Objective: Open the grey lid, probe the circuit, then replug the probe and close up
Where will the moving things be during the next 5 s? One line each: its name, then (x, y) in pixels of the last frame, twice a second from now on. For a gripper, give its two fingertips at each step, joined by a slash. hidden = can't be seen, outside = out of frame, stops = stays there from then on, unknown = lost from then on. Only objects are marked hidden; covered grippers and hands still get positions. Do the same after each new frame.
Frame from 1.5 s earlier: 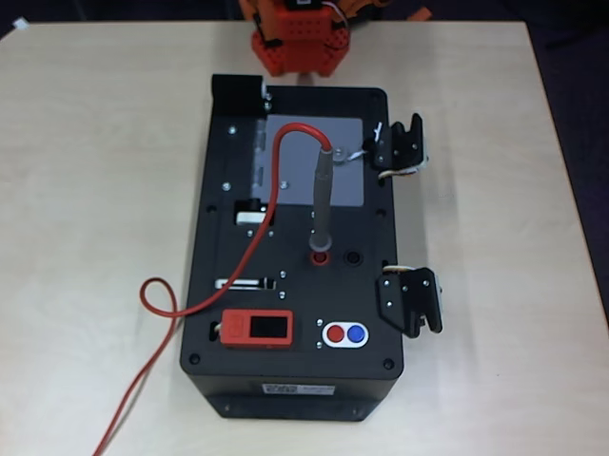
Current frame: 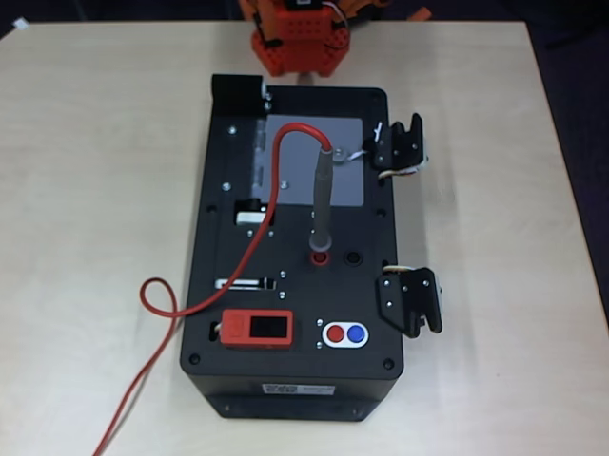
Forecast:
orange robot gripper: outside outside outside outside outside (395, 53)/(410, 49) (376, 86)/(394, 77) (358, 120)/(378, 105) (351, 148)/(372, 136) (354, 157)/(371, 146) (362, 167)/(371, 154)

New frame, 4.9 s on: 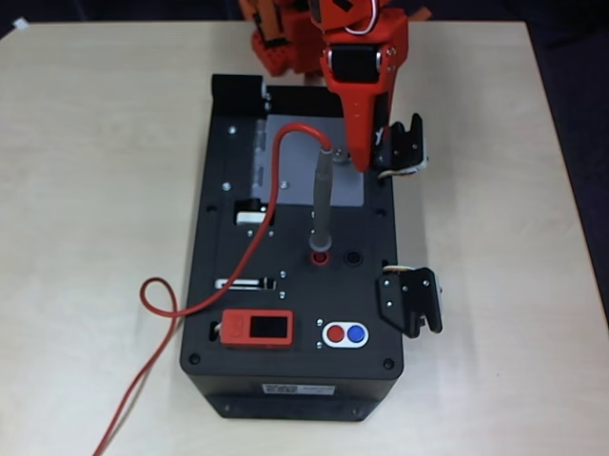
grey hinged lid: (312, 161) (311, 155) (309, 150) (303, 142) (282, 133) (247, 130) (227, 127) (221, 127) (214, 127) stops
orange robot gripper: (363, 171)/(371, 158) (358, 153)/(368, 140) (354, 134)/(365, 123) (333, 115)/(346, 107) (275, 97)/(288, 92) (208, 95)/(224, 92) (170, 101)/(187, 98) (132, 99)/(158, 97) (93, 96)/(128, 96) (183, 121)/(220, 119) (250, 140)/(289, 135)

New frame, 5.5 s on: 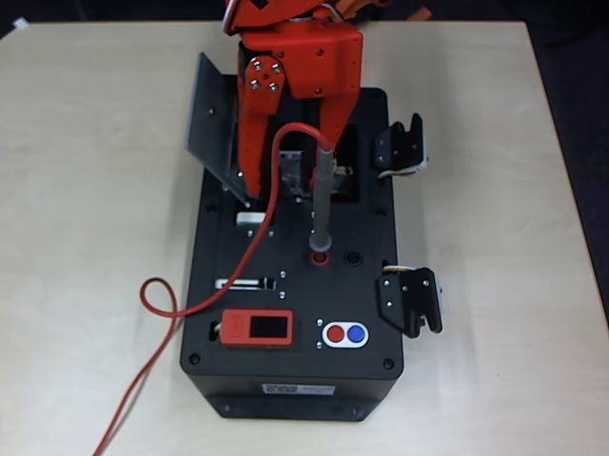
grey probe with red cable: (323, 203) (323, 203) (323, 203) (324, 204) (326, 206) (321, 193) (319, 177) (320, 149) (316, 106) (309, 77) (303, 72)
orange robot gripper: (256, 198)/(309, 193) (305, 211)/(358, 202) (299, 233)/(350, 227) (303, 249)/(343, 244) (313, 259)/(335, 254) (309, 249)/(326, 246) (307, 233)/(324, 230) (309, 206)/(325, 203) (304, 167)/(320, 165) (298, 139)/(313, 138) (291, 133)/(307, 131)

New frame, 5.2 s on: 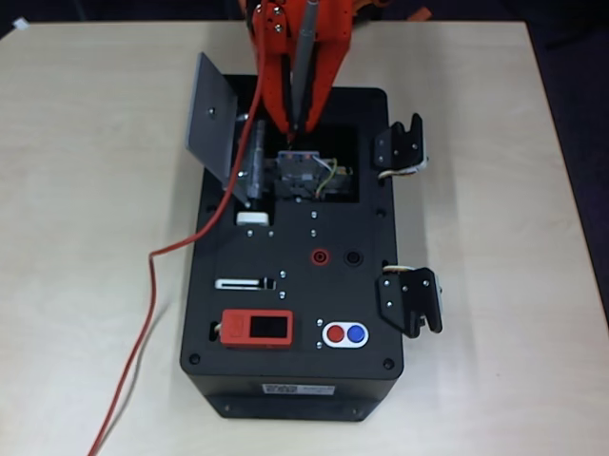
grey probe with red cable: (301, 73) (301, 80) (301, 79) (299, 78) (298, 77) (298, 74) (298, 71) (298, 76) (297, 84) (297, 92) (295, 93)
orange robot gripper: (288, 134)/(304, 133) (288, 140)/(304, 137) (288, 139)/(304, 137) (286, 138)/(303, 135) (285, 135)/(302, 133) (284, 134)/(301, 132) (284, 134)/(301, 133) (284, 138)/(300, 137) (284, 144)/(300, 142) (284, 149)/(299, 147) (282, 150)/(298, 149)

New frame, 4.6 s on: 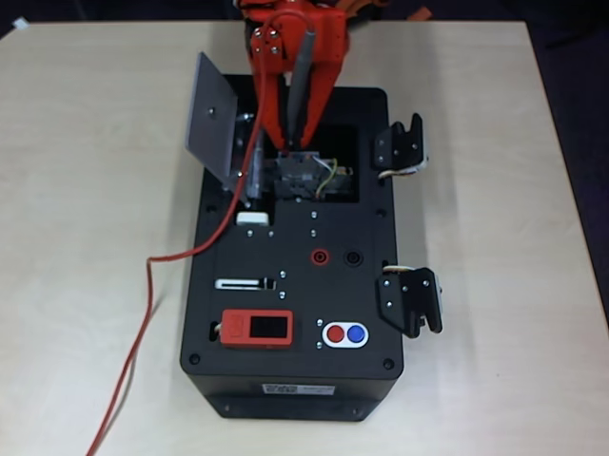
grey probe with red cable: (297, 94) (294, 92) (291, 91) (290, 89) (290, 86) (296, 84) (314, 104) (338, 140) (367, 169) (378, 180) (369, 191)
orange robot gripper: (284, 150)/(299, 148) (282, 150)/(297, 149) (280, 150)/(296, 149) (280, 149)/(295, 148) (279, 147)/(294, 145) (283, 148)/(299, 146) (301, 174)/(319, 172) (325, 213)/(344, 211) (353, 243)/(372, 240) (364, 246)/(383, 242) (356, 250)/(374, 246)

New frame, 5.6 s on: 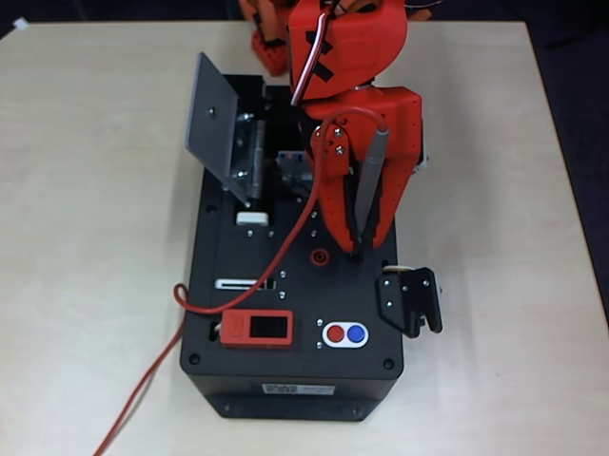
orange robot gripper: (353, 253)/(371, 248) (353, 253)/(371, 248) (354, 255)/(373, 251) (354, 256)/(373, 252) (354, 257)/(372, 252) (356, 259)/(373, 254) (357, 261)/(374, 256) (357, 263)/(374, 259) (350, 266)/(375, 261) (331, 256)/(382, 249) (345, 226)/(364, 220)

